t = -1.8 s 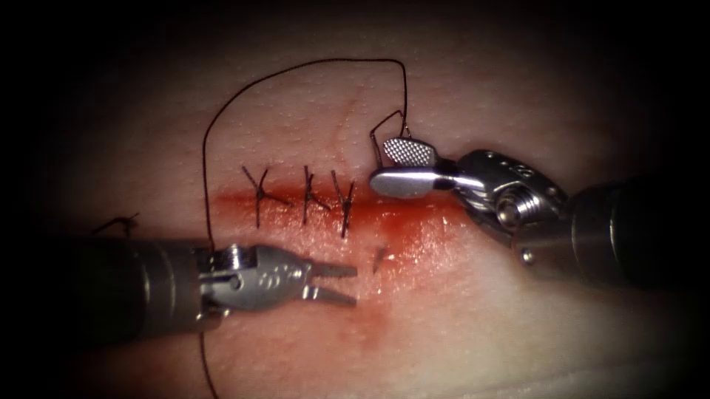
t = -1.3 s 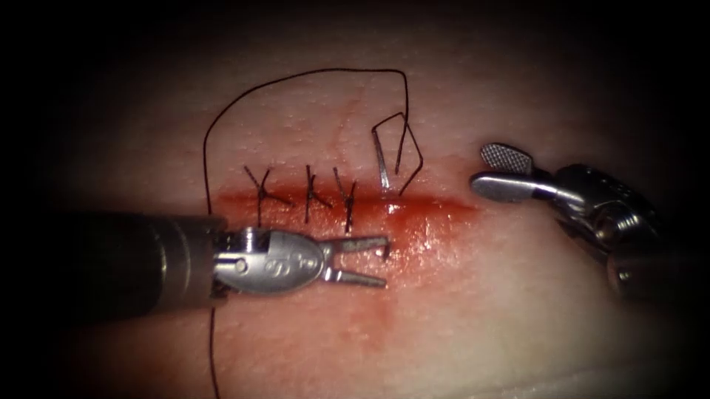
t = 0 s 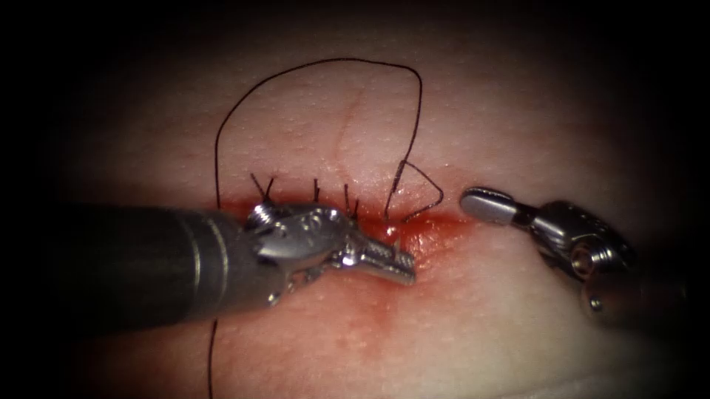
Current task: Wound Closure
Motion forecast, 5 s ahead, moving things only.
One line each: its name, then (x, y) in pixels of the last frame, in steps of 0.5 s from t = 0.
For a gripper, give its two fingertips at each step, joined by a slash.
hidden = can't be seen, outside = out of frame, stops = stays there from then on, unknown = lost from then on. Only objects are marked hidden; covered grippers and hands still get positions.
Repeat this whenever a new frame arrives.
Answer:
curved suture needle: (394, 217) (387, 268) (382, 275) (354, 206) (331, 206) (327, 236) (327, 257) (295, 250) (262, 242) (230, 238) (198, 247)
long black suture thread: (297, 181) (281, 175) (280, 175) (288, 172) (292, 171) (291, 176) (291, 183) (289, 190) (287, 197) (287, 210) (290, 244)
left gripper: (414, 263)/(412, 279) (409, 274)/(405, 288) (392, 285)/(383, 308) (361, 252)/(357, 283) (343, 262)/(340, 295) (340, 296)/(338, 328) (338, 320)/(336, 351) (303, 316)/(301, 348) (267, 312)/(266, 344) (234, 310)/(234, 341) (211, 313)/(211, 342)
right gripper: (464, 195)/(460, 203) (453, 207)/(450, 215) (449, 218)/(445, 247) (420, 227)/(410, 282) (397, 213)/(381, 254) (385, 224)/(372, 247) (378, 254)/(374, 263) (378, 244)/(372, 273) (378, 233)/(371, 284) (378, 225)/(369, 293) outside

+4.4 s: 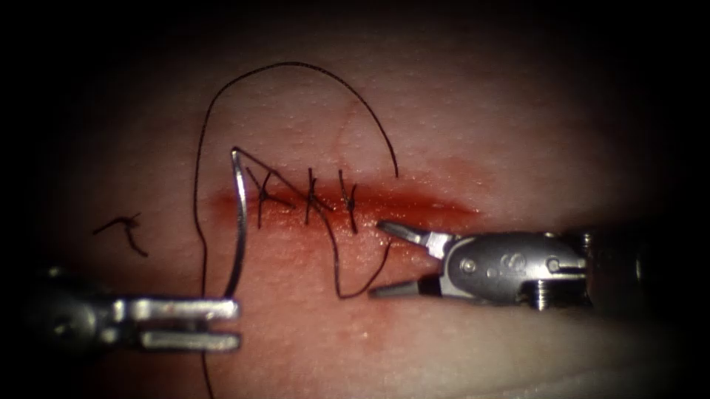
curved suture needle: (236, 236) (205, 245) (173, 254) (140, 221) (114, 194) (112, 183) (99, 137) (87, 111) (76, 85) stops
long black suture thread: (286, 203) (290, 237) (293, 272) (278, 230) (266, 194) (272, 188) (293, 211) (272, 230) (252, 249) (248, 245) (249, 235)
left gripper: (238, 309)/(238, 341) (216, 313)/(215, 342) (193, 316)/(192, 342) (160, 279)/(160, 306) (134, 249)/(135, 276) (132, 235)/(133, 261) (120, 176)/(122, 202) (102, 144)/(106, 168) (85, 112)/(90, 134) stops
right gripper: (378, 225)/(369, 293) outside outside outside (376, 257)/(373, 318) (369, 261)/(367, 273) (360, 342)/(357, 360) (369, 303)/(368, 345) (378, 264)/(378, 330) (366, 285)/(366, 339) (349, 321)/(348, 354)

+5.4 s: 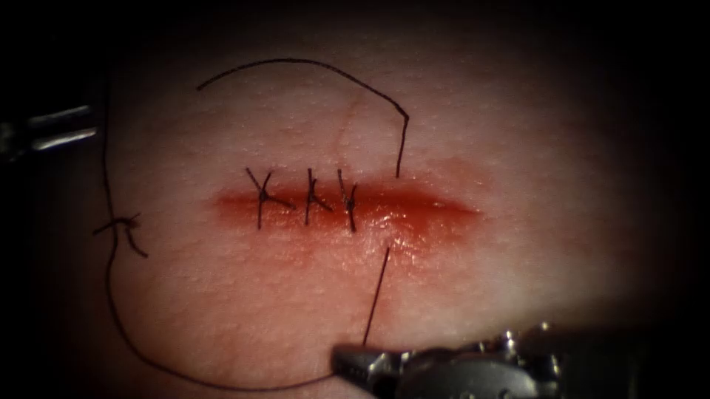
curved suture needle: (81, 83) (82, 83) (83, 82) (84, 82) (85, 82) (86, 83) (94, 82) (114, 80) (149, 105) (156, 110) (156, 111)
long black suture thread: (250, 227) (239, 234) (227, 240) (223, 243) (218, 259) (214, 277) (210, 288) (209, 288) (203, 286) stops
left gripper: (90, 110)/(95, 132) (91, 109)/(96, 131) (92, 108)/(97, 130) (94, 108)/(99, 130) (95, 108)/(100, 129) (96, 107)/(102, 129) (105, 101)/(112, 122) (128, 88)/(133, 105) (165, 88)/(177, 132) (176, 160)/(186, 240) (180, 248)/(186, 368)
right gripper: (335, 350)/(333, 366) (348, 318)/(350, 358) (360, 286)/(367, 350) (355, 262)/(356, 285) outside outside outside (301, 364)/(309, 398) (388, 346)/(383, 398) (416, 326)/(405, 390) (428, 305)/(414, 381)

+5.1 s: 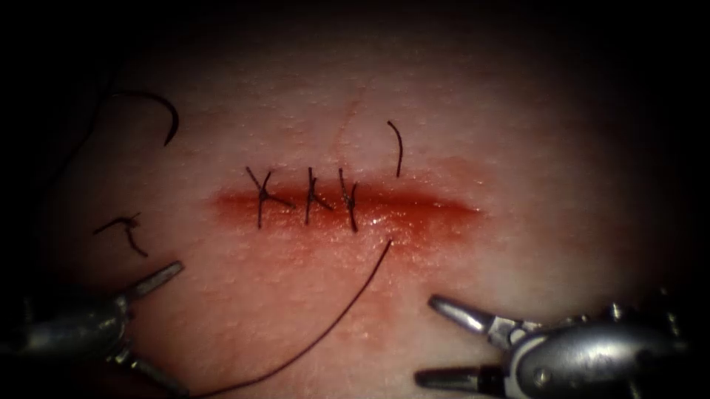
long black suture thread: (200, 283) (199, 283) (198, 283) (195, 259) (190, 221) (191, 212) (196, 217) (202, 212) (206, 206) (213, 188) (226, 184)
left gripper: (181, 266)/(186, 393) outside outside outside (234, 211)/(235, 225) (246, 223)/(248, 238) (246, 228)/(252, 266) (214, 209)/(231, 302) (212, 230)/(219, 259) (212, 190)/(214, 204) (236, 171)/(239, 185)
right gripper: (430, 300)/(416, 379) (427, 303)/(413, 381) (424, 305)/(410, 383) (422, 273)/(408, 354) (420, 218)/(406, 305) (398, 201)/(383, 287) (383, 208)/(369, 276) (397, 215)/(391, 245) (410, 218)/(405, 246) (428, 203)/(416, 275) (423, 175)/(420, 189)

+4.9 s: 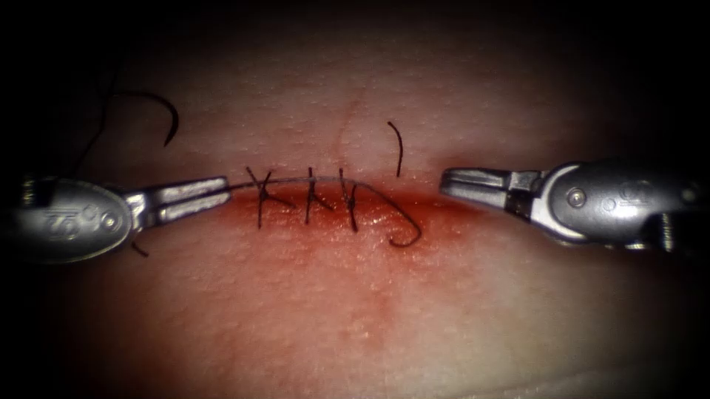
long black suture thread: (220, 188) (253, 165) (261, 174) (261, 208) (251, 218) (253, 208) (272, 177) (269, 180) (265, 182) stops
knotted black suture scrap: (120, 225) (120, 223) (117, 222) hidden (129, 224) (143, 228) (143, 228) (143, 228) (143, 228) (143, 228) hidden
left gripper: (226, 182)/(229, 196) (275, 126)/(278, 141) (327, 133)/(330, 144) (350, 225)/(354, 235) (345, 274)/(347, 288) (331, 244)/(333, 261) (357, 135)/(358, 153) (359, 145)/(359, 160) (360, 154)/(360, 166) (362, 168)/(362, 177) (366, 196)/(366, 206)
right gripper: (444, 174)/(440, 188) (341, 177)/(338, 192) (343, 192)/(339, 205) (320, 178)/(314, 203) (334, 143)/(311, 218) (338, 158)/(317, 227) (336, 165)/(313, 229) (337, 171)/(317, 225) (338, 176)/(322, 220) (343, 176)/(326, 211) (358, 155)/(333, 188)

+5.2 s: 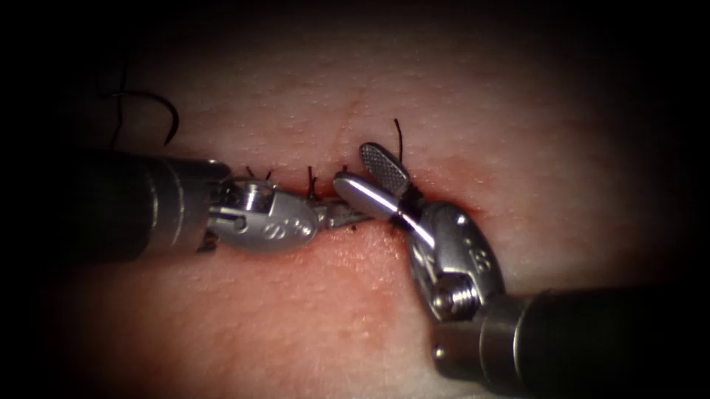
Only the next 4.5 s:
long black suture thread: (265, 186) (272, 188) (275, 186) (278, 184) (276, 181) (270, 170) (272, 143) (282, 110) (287, 90) (291, 83)
knotted black suture scrap: hidden hidden hidden hidden hidden (170, 222) (201, 190) (241, 140) (258, 108) (266, 96)
left gripper: (367, 207)/(368, 217) (378, 207)/(378, 217) (391, 200)/(391, 210) (403, 192)/(404, 202) (400, 179)/(401, 190) (386, 146)/(387, 158) (400, 85)/(400, 96) (414, 26)/(414, 34) (408, 0)/(408, 6) outside
right gripper: (364, 146)/(336, 178) (389, 151)/(345, 192) (391, 141)/(356, 170) (392, 132)/(367, 148) (394, 137)/(377, 145) (394, 162)/(381, 169) (393, 186)/(380, 192) (387, 202)/(375, 208) (383, 218)/(370, 225) (394, 233)/(379, 241)

